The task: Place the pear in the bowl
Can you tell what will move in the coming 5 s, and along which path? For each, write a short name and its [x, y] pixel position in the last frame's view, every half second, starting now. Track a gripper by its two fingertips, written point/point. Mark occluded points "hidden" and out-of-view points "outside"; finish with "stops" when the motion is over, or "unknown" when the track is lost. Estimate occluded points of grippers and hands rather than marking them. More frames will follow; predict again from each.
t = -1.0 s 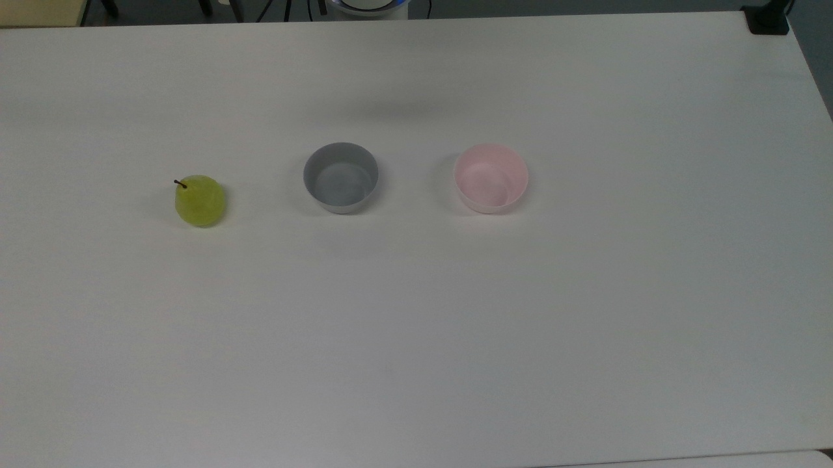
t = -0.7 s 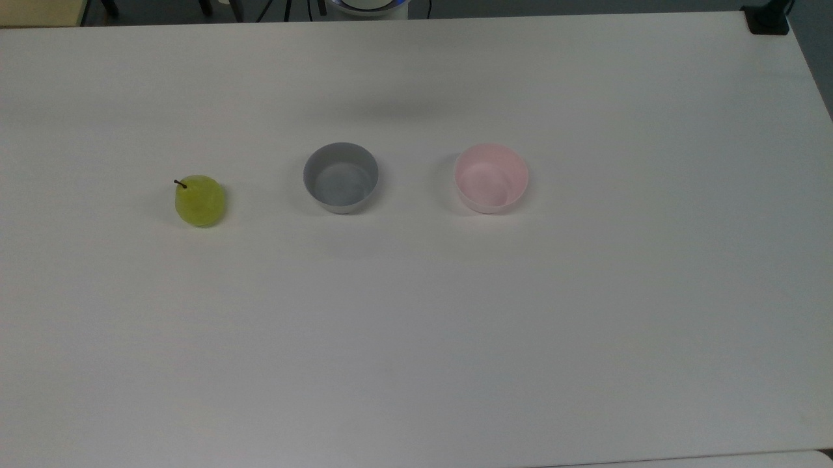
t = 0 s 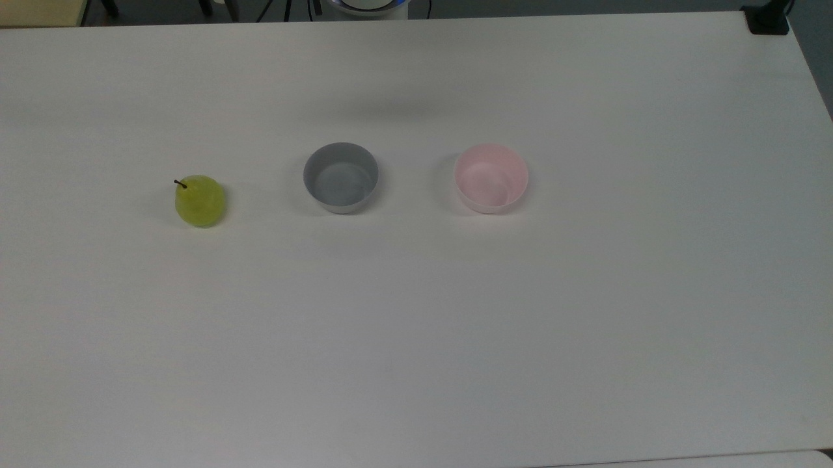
green pear: [200, 202] [200, 202] [200, 202] [200, 202] [200, 202] [200, 202] [200, 202] [197, 200] [188, 160] [210, 115] [268, 75]
black two-finger gripper: [236, 21]/[319, 14] [206, 23]/[289, 14] [160, 62]/[244, 51] [126, 104]/[206, 97] [135, 151]/[208, 147] [150, 177]/[217, 174] [167, 194]/[217, 193] [169, 198]/[214, 196] [160, 158]/[207, 158] [180, 114]/[229, 110] [238, 75]/[290, 67]

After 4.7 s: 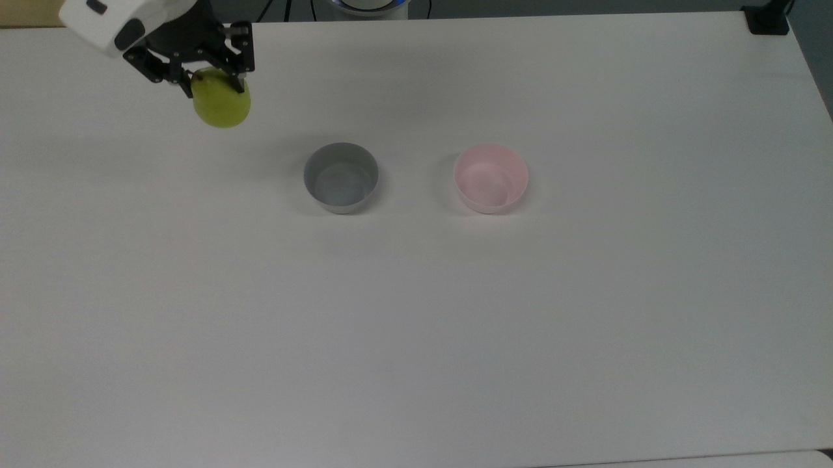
green pear: [220, 97] [309, 55] [382, 84] [443, 121] [474, 157] [485, 172] stops
black two-finger gripper: [190, 97]/[241, 92] [281, 55]/[333, 45] [356, 84]/[405, 75] [420, 121]/[465, 113] [455, 157]/[496, 149] [467, 173]/[507, 166] [463, 172]/[510, 165] [435, 145]/[498, 142] [357, 76]/[432, 84] [273, 20]/[353, 27] [219, 17]/[303, 16]

